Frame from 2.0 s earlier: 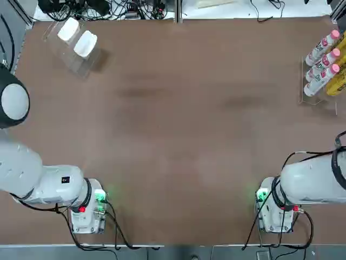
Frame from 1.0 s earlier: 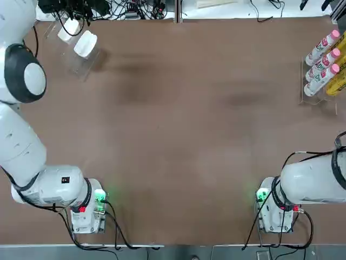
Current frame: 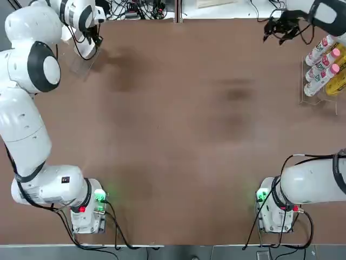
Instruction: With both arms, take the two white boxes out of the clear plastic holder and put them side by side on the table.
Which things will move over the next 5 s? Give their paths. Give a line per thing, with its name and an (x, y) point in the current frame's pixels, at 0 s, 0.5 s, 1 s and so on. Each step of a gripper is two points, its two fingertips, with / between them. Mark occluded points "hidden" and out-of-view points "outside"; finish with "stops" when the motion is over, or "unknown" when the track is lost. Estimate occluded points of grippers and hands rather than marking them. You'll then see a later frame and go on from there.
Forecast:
larger white box: (85, 44) (86, 45) (93, 46) (125, 50) (161, 76) (182, 93) (190, 100) stops
left gripper: (83, 39)/(98, 46) (82, 42)/(95, 49) (89, 41)/(103, 47) (121, 43)/(135, 47) (157, 66)/(170, 70) (178, 84)/(191, 89) (179, 84)/(194, 85) (155, 57)/(172, 55) (115, 34)/(134, 35) (86, 27)/(105, 32) (68, 27)/(84, 33)
right gripper: (264, 41)/(280, 44) (235, 45)/(250, 50) (216, 55)/(231, 63) (210, 61)/(224, 70) (212, 60)/(226, 69) (212, 59)/(227, 68) (212, 59)/(227, 68) (211, 60)/(225, 69) (206, 66)/(219, 76) (197, 81)/(210, 92) (193, 89)/(205, 100)

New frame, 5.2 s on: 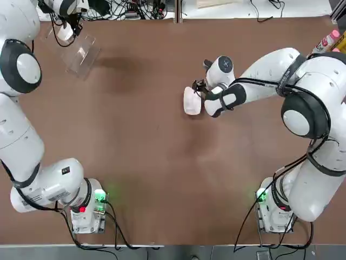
larger white box: (192, 101) (192, 101) (192, 101) (194, 97) (200, 88) (209, 72) (217, 58) (225, 47) (228, 50) (227, 54) (226, 55)
smaller white box: (68, 30) (67, 31) (76, 31) (98, 36) (125, 47) (161, 69) (183, 87) (193, 97) stops
left gripper: (64, 29)/(77, 35) (66, 32)/(76, 37) (74, 29)/(83, 35) (95, 32)/(105, 37) (122, 41)/(133, 46) (157, 62)/(168, 67) (177, 80)/(189, 81) (182, 80)/(197, 79) (142, 38)/(162, 35) (108, 17)/(131, 15) outside
right gripper: (193, 90)/(204, 101) (194, 92)/(203, 100) (195, 92)/(202, 100) (197, 87)/(204, 96) (203, 77)/(210, 87) (213, 62)/(219, 72) (223, 50)/(227, 61) (231, 42)/(232, 54) (234, 46)/(232, 58) (231, 48)/(229, 62) (229, 48)/(228, 63)

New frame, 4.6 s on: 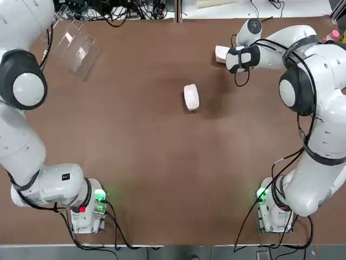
smaller white box: (192, 97) (192, 97) (192, 97) (192, 97) (192, 97) (192, 97) (192, 97) (192, 97) (192, 97) (193, 96) (202, 76)
right gripper: (230, 48)/(229, 62) (229, 48)/(228, 64) (228, 47)/(227, 65) (218, 48)/(227, 64) (202, 63)/(214, 72) (194, 80)/(204, 90) (191, 86)/(202, 96) (191, 90)/(201, 98) (191, 91)/(200, 97) (192, 90)/(200, 96) (203, 65)/(211, 72)

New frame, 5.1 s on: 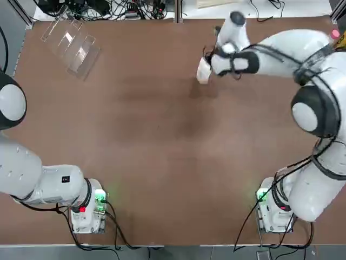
smaller white box: (204, 70) (236, 46) (262, 39) (259, 45) (256, 51) (254, 54) (252, 57) stops
right gripper: (206, 59)/(213, 67) (241, 37)/(244, 48) (268, 35)/(268, 45) (264, 40)/(263, 52) (261, 45)/(259, 57) (258, 48)/(256, 61) (256, 51)/(254, 64) (254, 51)/(254, 66) (250, 48)/(255, 64) (248, 41)/(261, 54) (256, 28)/(272, 35)

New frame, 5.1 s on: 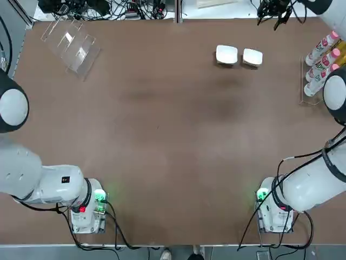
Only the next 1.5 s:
right gripper: (258, 24)/(275, 30) (278, 13)/(296, 17) (288, 5)/(307, 8) (291, 1)/(311, 4)

